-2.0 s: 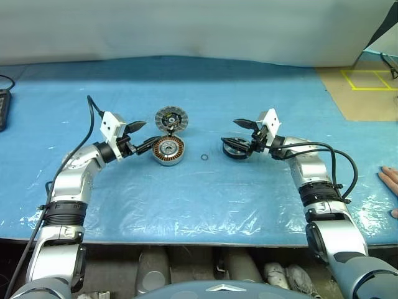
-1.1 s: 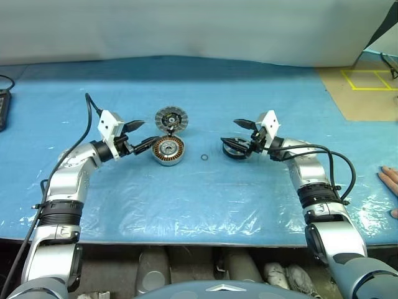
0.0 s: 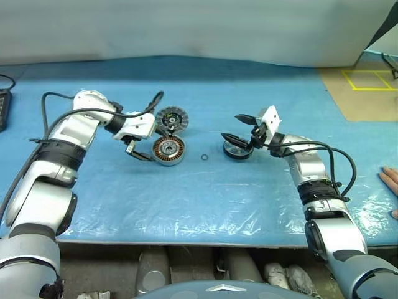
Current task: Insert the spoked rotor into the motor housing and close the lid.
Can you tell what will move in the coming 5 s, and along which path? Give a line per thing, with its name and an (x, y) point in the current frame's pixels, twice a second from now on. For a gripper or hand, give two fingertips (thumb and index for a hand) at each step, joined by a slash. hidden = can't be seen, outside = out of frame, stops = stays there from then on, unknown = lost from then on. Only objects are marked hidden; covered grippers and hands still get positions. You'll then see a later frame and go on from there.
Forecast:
motor housing with copper coils: (169, 150) (170, 150) (172, 150) (173, 153) (175, 158) (186, 172) (191, 174) stops
round finned motor lid: (172, 120) (173, 120) (175, 119) (175, 122) (175, 126) (187, 138) (194, 141) (201, 145) (201, 145) stops
left gripper: (169, 135)/(154, 160) (173, 142)/(157, 167) (175, 144)/(158, 169) (177, 149)/(162, 171) (178, 153)/(168, 172) (187, 166)/(174, 185) (193, 168)/(179, 188) (196, 165)/(180, 193) (181, 151)/(175, 179) (167, 139)/(177, 158) (164, 140)/(175, 158)
right gripper: (234, 116)/(221, 134) (239, 116)/(224, 134) (239, 118)/(224, 135) (240, 118)/(225, 135) (241, 119)/(226, 136) (242, 118)/(227, 136) (242, 118)/(227, 136) (241, 118)/(226, 135) (240, 118)/(225, 136) (234, 127)/(225, 146) (223, 153)/(219, 175)
human hand: (392, 214)/(379, 174) (394, 216)/(381, 176) (395, 218)/(383, 178) (396, 220)/(384, 180) (397, 221)/(386, 181) (397, 221)/(385, 180) (397, 220)/(384, 179) (396, 219)/(384, 179) (395, 218)/(382, 178) (392, 216)/(380, 176) (391, 214)/(378, 174)

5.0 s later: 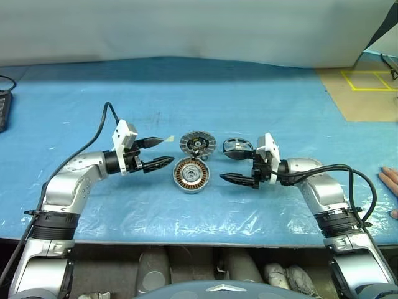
small dark ring washer: (205, 158) (204, 158) (204, 158) (204, 158) (204, 158) (204, 158) (206, 156) (216, 157) (215, 163) (192, 170) (191, 171)
spoked rotor with black rim: (238, 148) (238, 141) (238, 138) (238, 135) stops
left gripper: (164, 140)/(175, 158) (164, 148)/(173, 168) (164, 150)/(174, 170) (164, 151)/(174, 171) (164, 152)/(174, 172) (164, 152)/(174, 173) (165, 153)/(175, 174) (166, 154)/(176, 175) (167, 158)/(176, 182) (167, 161)/(175, 188) (167, 161)/(175, 186)
right gripper: (223, 153)/(219, 175) (221, 151)/(215, 172) (218, 148)/(212, 170) (214, 146)/(208, 167) (211, 145)/(206, 164) (208, 148)/(203, 161) (208, 151)/(205, 158) (216, 154)/(215, 159) (213, 158)/(212, 166) (192, 165)/(190, 174) (189, 167)/(189, 174)

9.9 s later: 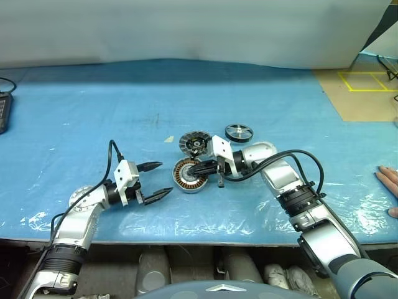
right gripper: (187, 170)/(188, 173) (189, 170)/(190, 173) (187, 170)/(189, 173) (187, 171)/(189, 174) (188, 172)/(189, 174) (188, 168)/(189, 171) (188, 169)/(189, 172) (187, 168)/(188, 171) (187, 168)/(188, 171) (191, 166)/(192, 168) (226, 147)/(223, 153)

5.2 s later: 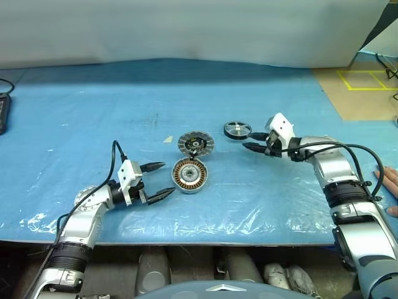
spoked rotor with black rim: (238, 130) (238, 130) (238, 129) (239, 129) (240, 129) (240, 130) (240, 130) (237, 129) (234, 135) (236, 141) (238, 143)
right gripper: (248, 135)/(242, 144) (251, 112)/(245, 123) (243, 109)/(235, 129) (242, 112)/(234, 130) (241, 116)/(235, 131) (240, 121)/(236, 131) (240, 123)/(236, 132) (238, 121)/(234, 130) (235, 126)/(232, 136) (237, 132)/(234, 146) (240, 135)/(237, 146)

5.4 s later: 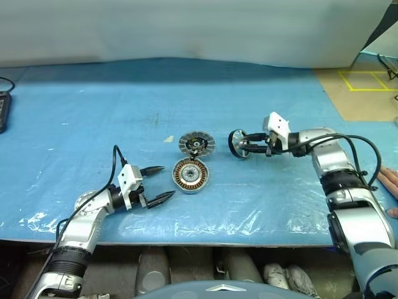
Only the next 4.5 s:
spoked rotor with black rim: (239, 144) (227, 155) (210, 163) (201, 165) (199, 166) (197, 167) (191, 171) stops
right gripper: (243, 138)/(240, 147) (230, 148)/(228, 158) (213, 155)/(212, 166) (204, 157)/(204, 169) (202, 158)/(203, 170) (199, 158)/(201, 172) (195, 159)/(198, 173) (189, 162)/(192, 172) (184, 166)/(185, 171) (183, 168)/(184, 171)

